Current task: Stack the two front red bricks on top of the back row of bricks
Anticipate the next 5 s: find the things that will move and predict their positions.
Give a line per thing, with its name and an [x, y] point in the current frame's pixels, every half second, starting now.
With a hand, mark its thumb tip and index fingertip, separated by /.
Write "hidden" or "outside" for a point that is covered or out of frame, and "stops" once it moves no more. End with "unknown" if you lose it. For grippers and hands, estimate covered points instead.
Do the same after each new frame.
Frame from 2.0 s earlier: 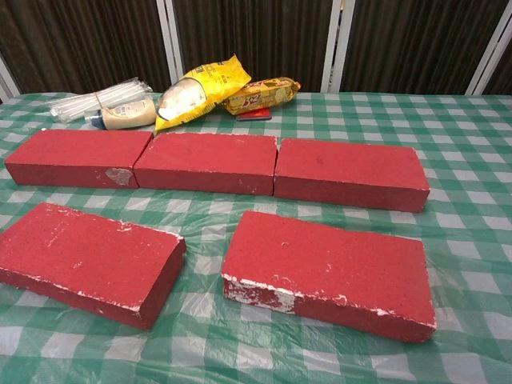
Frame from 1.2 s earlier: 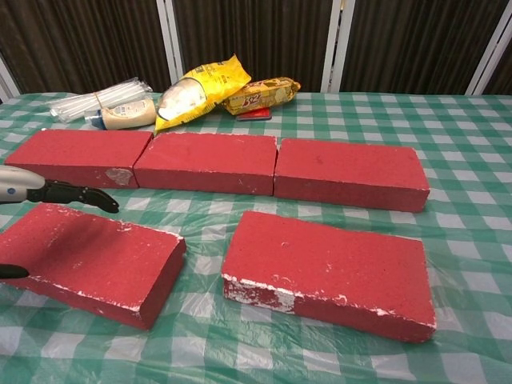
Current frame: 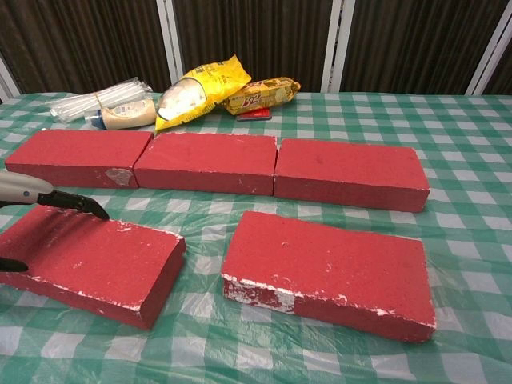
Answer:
red foam brick: [83, 262] [80, 265] [78, 272] [76, 278] [76, 281] [78, 280] [80, 269] [87, 226] [114, 163] [149, 133] [165, 133]
left robot hand: [27, 268]/[109, 218] [18, 274]/[103, 221] [8, 284]/[98, 229] [3, 295]/[97, 234] [4, 302]/[97, 237] [11, 302]/[102, 235] [16, 294]/[103, 225] [28, 255]/[105, 187] [65, 191]/[126, 128] [110, 154]/[160, 103] [129, 150]/[176, 105]

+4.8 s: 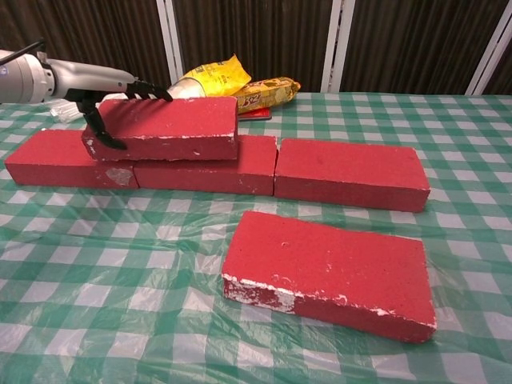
red foam brick: [162, 129] [170, 139] [163, 138] [157, 137] [155, 139] [153, 139] [151, 139] stops
left robot hand: [126, 147]/[172, 101] [133, 154]/[181, 110] [127, 153]/[175, 110] [121, 152]/[169, 109] [118, 153]/[167, 112] [117, 153]/[164, 112] [114, 153]/[162, 112] [111, 153]/[158, 113] [111, 150]/[157, 110] [110, 149]/[159, 106] [38, 158]/[92, 92]

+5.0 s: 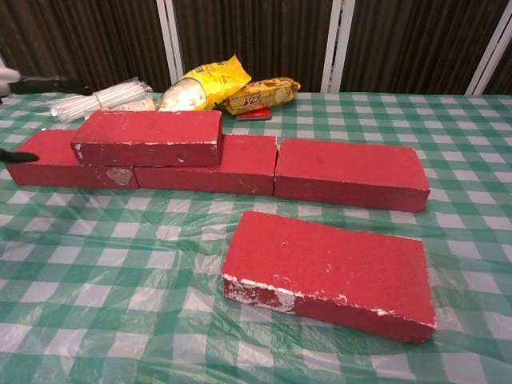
red foam brick with white patch: [328, 274] [328, 274] [328, 274] [328, 271] [324, 233] [315, 125] [318, 103] [308, 117] [302, 130] [297, 132] [293, 135]
right robot hand: outside outside [393, 320]/[358, 212] [359, 318]/[334, 220] [353, 278]/[332, 188] [343, 162]/[326, 85] [343, 126]/[324, 67] [333, 138]/[322, 84] [326, 150]/[306, 98] [321, 152]/[302, 101] [317, 155]/[298, 104]

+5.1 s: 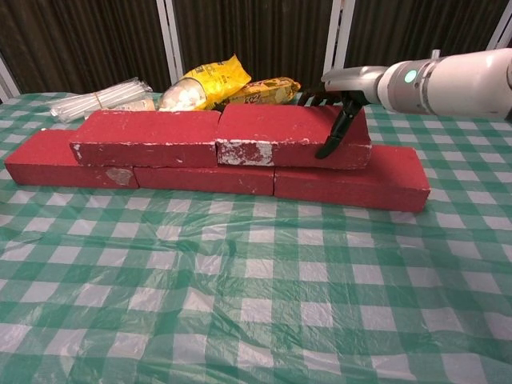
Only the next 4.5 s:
red foam brick with white patch: [293, 136] [290, 138] [291, 140] [292, 144] [293, 145] [294, 146] [294, 146] [294, 146] [285, 147] [283, 147]
right robot hand: [316, 156]/[298, 105] [314, 158]/[296, 106] [313, 160]/[296, 106] [315, 165]/[297, 107] [312, 168]/[294, 110] [368, 137]/[348, 73] [414, 155]/[391, 111] [396, 174]/[372, 132] [384, 179]/[359, 136] [428, 175]/[399, 105]

